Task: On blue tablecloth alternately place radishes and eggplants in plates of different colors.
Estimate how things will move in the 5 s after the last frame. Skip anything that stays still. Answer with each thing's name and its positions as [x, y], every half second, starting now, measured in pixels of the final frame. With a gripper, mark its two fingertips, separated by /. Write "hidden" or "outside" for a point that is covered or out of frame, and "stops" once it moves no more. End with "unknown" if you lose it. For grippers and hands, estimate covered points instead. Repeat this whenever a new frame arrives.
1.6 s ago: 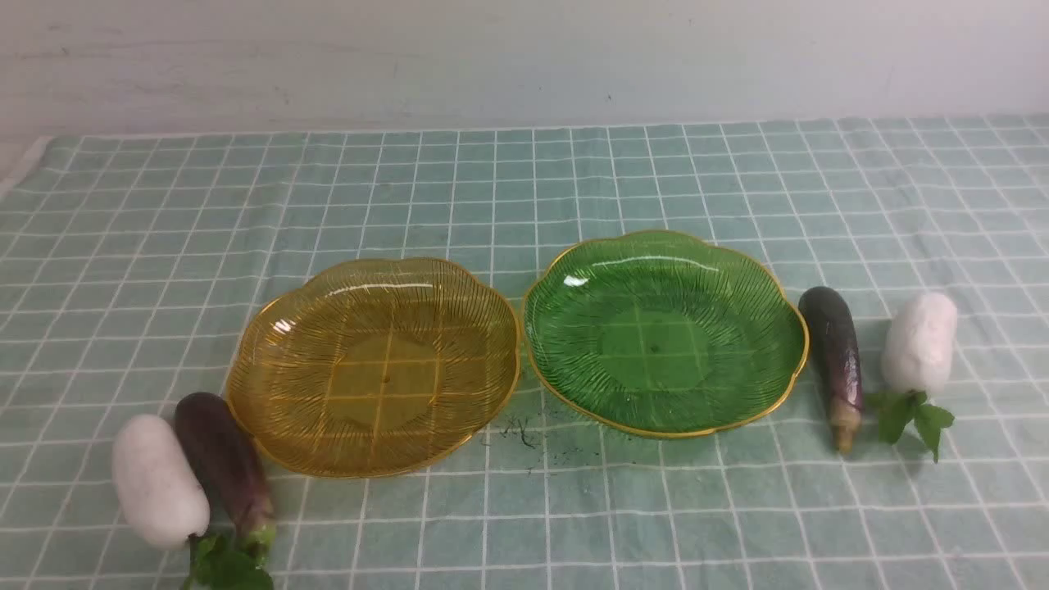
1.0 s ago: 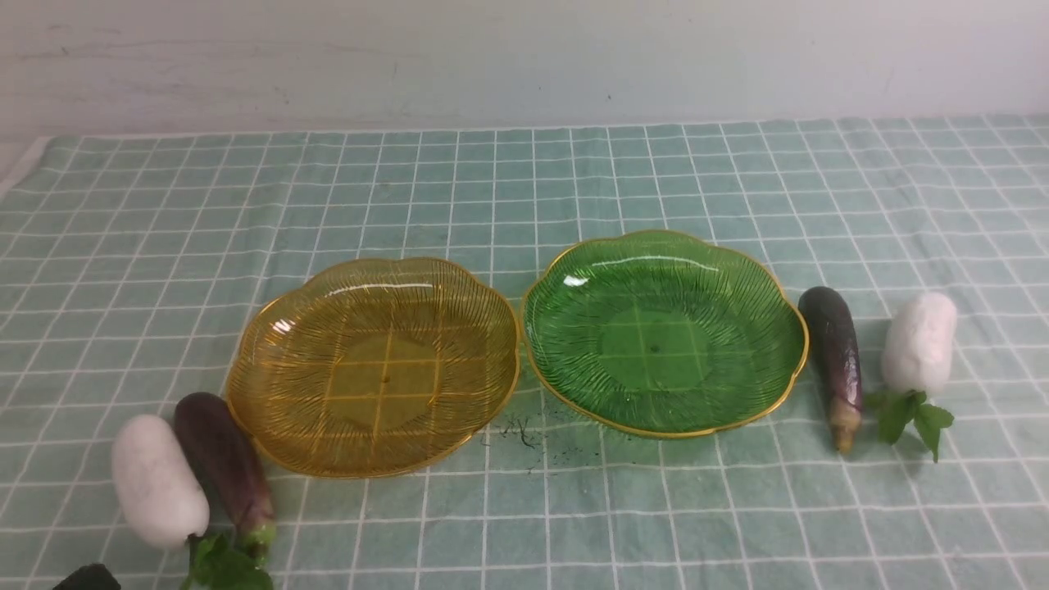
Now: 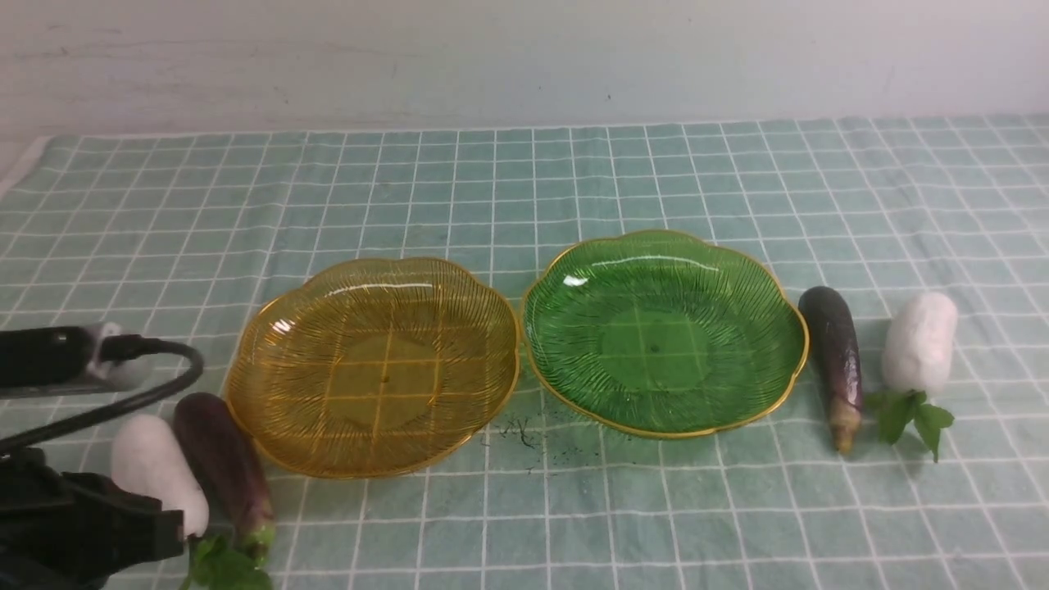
white radish with green leaves: [167, 492] [167, 492] [167, 492] [162, 493] [186, 464] [409, 285] [567, 262] [600, 299] [612, 318] [629, 318] [611, 311]
white radish with green leaves: [918, 357] [918, 357] [918, 357] [918, 357] [918, 357] [918, 357] [918, 357] [922, 302] [848, 292] [706, 333] [679, 326]
robot's left gripper: [161, 531]/[161, 530] [89, 510]/[92, 508] [82, 475]/[129, 453] [102, 510]/[176, 469] [101, 485]/[157, 457] [334, 258]/[386, 246] [569, 255]/[616, 252] [574, 287]/[633, 283] [480, 224]/[483, 223] [182, 378]/[182, 378] [180, 426]/[190, 424]
robot's right gripper: outside outside outside outside outside [1045, 314]/outside [908, 307]/[983, 320] [910, 337]/[969, 344] [757, 261]/[809, 269] [697, 290]/[757, 297] [854, 264]/[893, 257]

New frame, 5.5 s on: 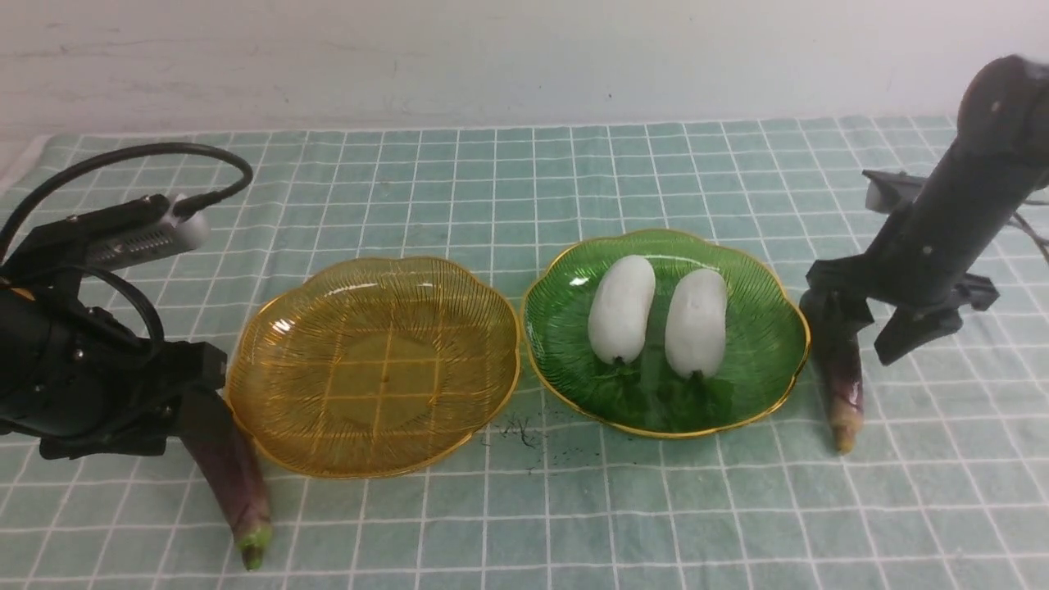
dark eggplant with tan stem: [836, 362] [784, 250] [626, 236] [399, 337] [332, 373] [318, 381] stops
purple eggplant with green stem: [228, 472] [228, 472] [228, 472] [228, 472] [228, 472] [228, 472] [200, 479] [189, 399] [274, 242] [383, 333] [378, 363]
robot's left gripper: [170, 436]/[224, 426] [164, 427]/[218, 417] [163, 394]/[216, 383] [140, 413]/[196, 406] [163, 519]/[218, 511] [206, 538]/[281, 531] [218, 533]/[254, 530] [62, 442]/[110, 437] [338, 309]/[373, 308] [356, 373]/[420, 372] [334, 340]/[334, 340]
robot's right gripper: [827, 353]/[877, 357] [863, 323]/[898, 324] [538, 256]/[568, 260] [399, 351]/[452, 351] [448, 168]/[489, 163] [469, 146]/[506, 140] [479, 146]/[516, 139] [556, 46]/[598, 34] outside outside outside

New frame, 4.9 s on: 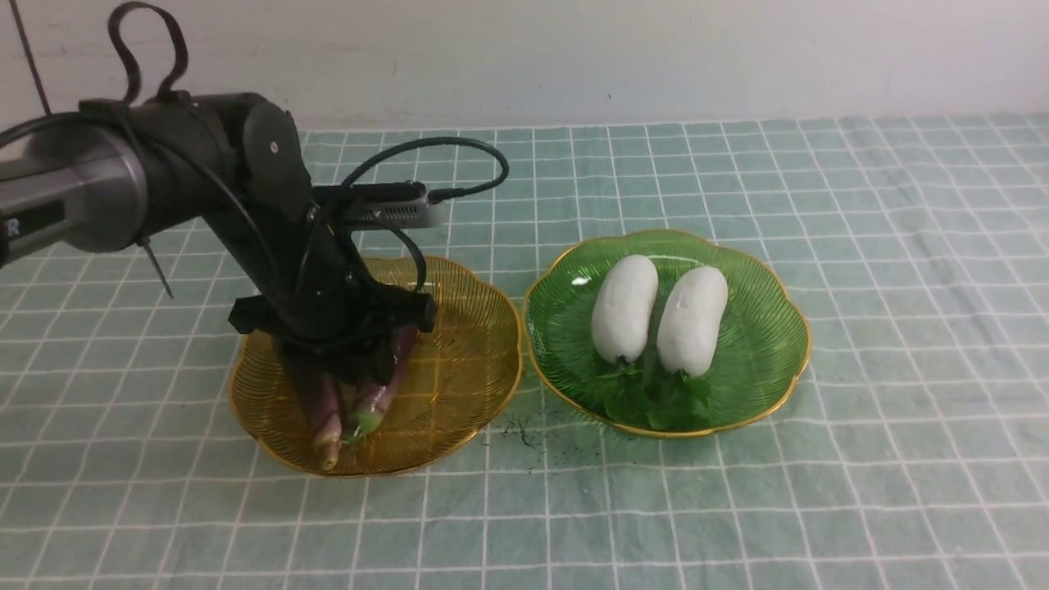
purple eggplant with green stem: [385, 362] [359, 367] stops
robot's left gripper: [357, 348]/[358, 349] [223, 378]/[223, 378] outside outside [27, 538]/[27, 538] outside stops

